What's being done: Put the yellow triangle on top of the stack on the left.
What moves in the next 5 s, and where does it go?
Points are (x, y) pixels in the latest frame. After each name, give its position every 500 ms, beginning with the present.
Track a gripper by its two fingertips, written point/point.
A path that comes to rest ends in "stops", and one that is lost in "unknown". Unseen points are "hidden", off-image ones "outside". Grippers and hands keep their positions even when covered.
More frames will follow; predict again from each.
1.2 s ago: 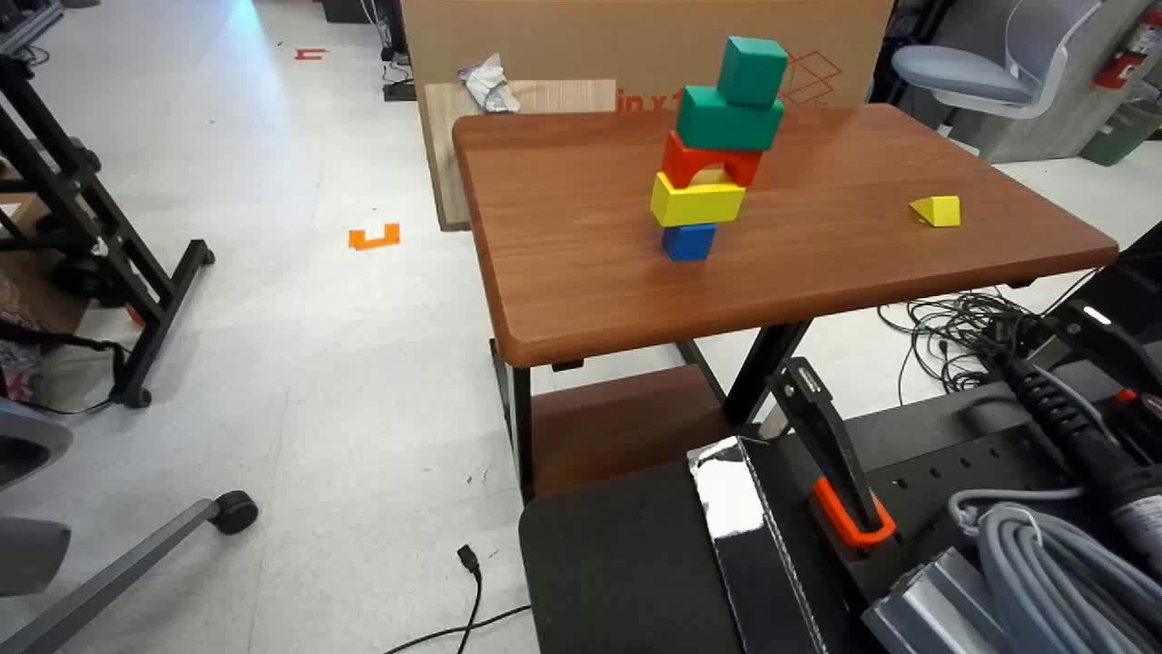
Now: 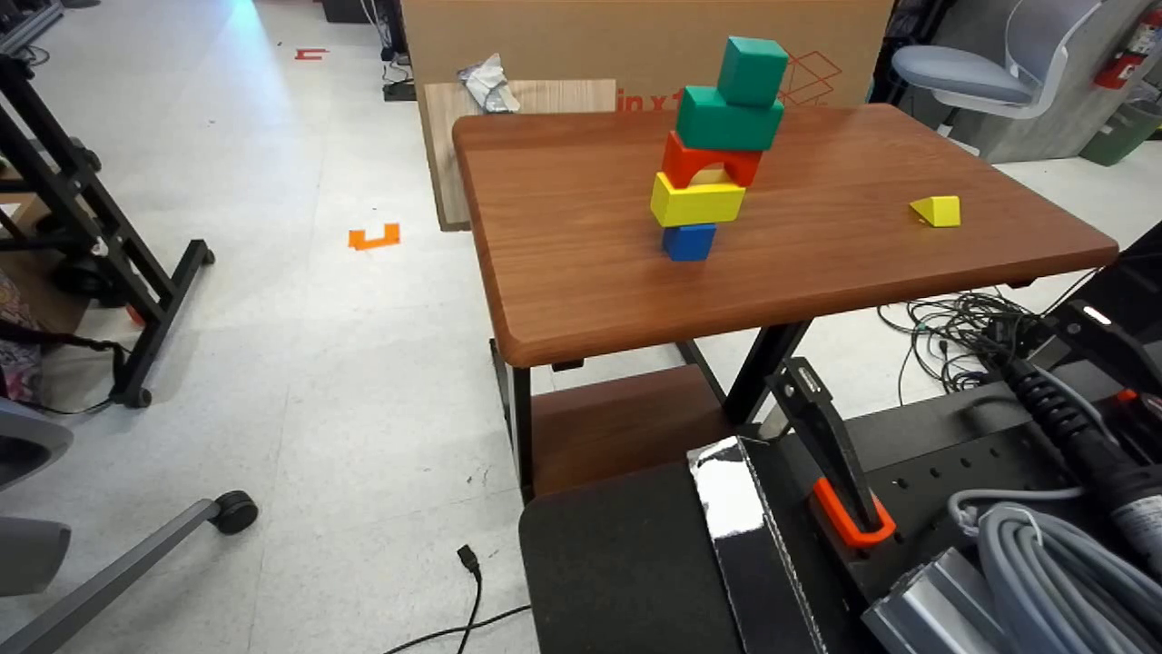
yellow triangular block: (937, 211) (937, 211) (937, 211) (937, 211) (937, 211) (937, 211) (937, 209) (937, 207) (942, 209) (978, 173) hidden
black robot gripper: outside outside outside (1020, 148)/(1125, 133) (986, 181)/(1081, 169) (953, 211)/(1037, 201) (925, 207)/(999, 199) (903, 210)/(968, 205) (919, 216)/(959, 208) (955, 179)/(994, 172) outside

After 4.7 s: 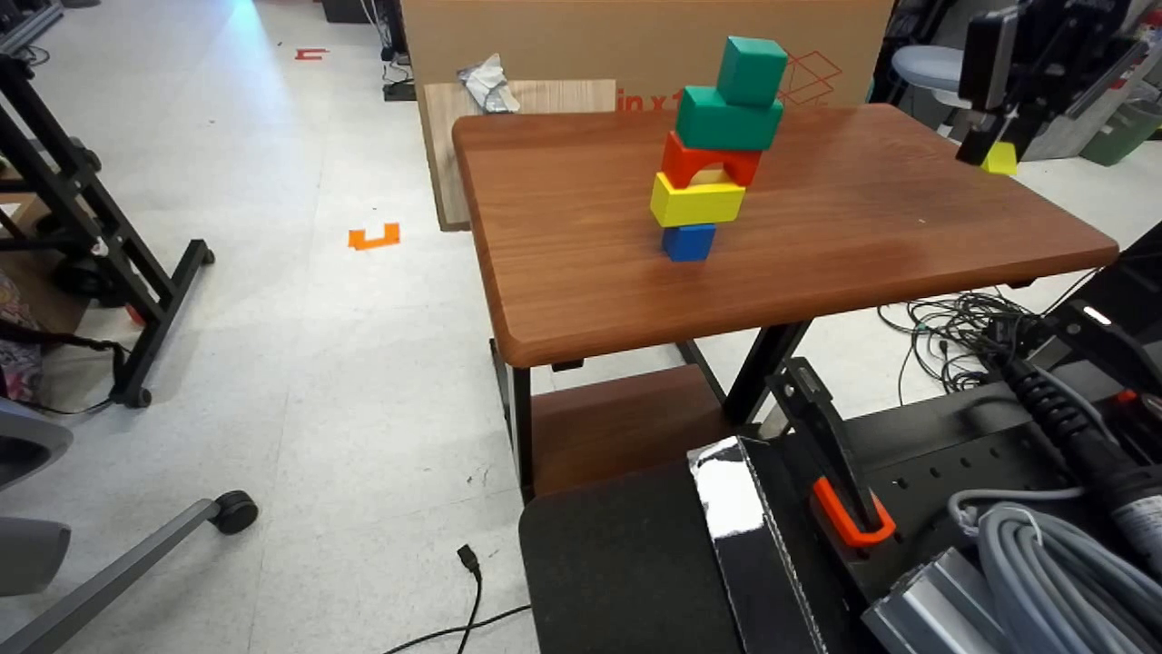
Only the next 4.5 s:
yellow triangular block: (993, 156) hidden hidden hidden hidden (734, 0) (743, 0) (752, 5) (759, 16) (766, 28)
black robot gripper: (970, 162)/(1010, 156) outside outside outside outside outside outside outside outside (715, 22)/(821, 31)

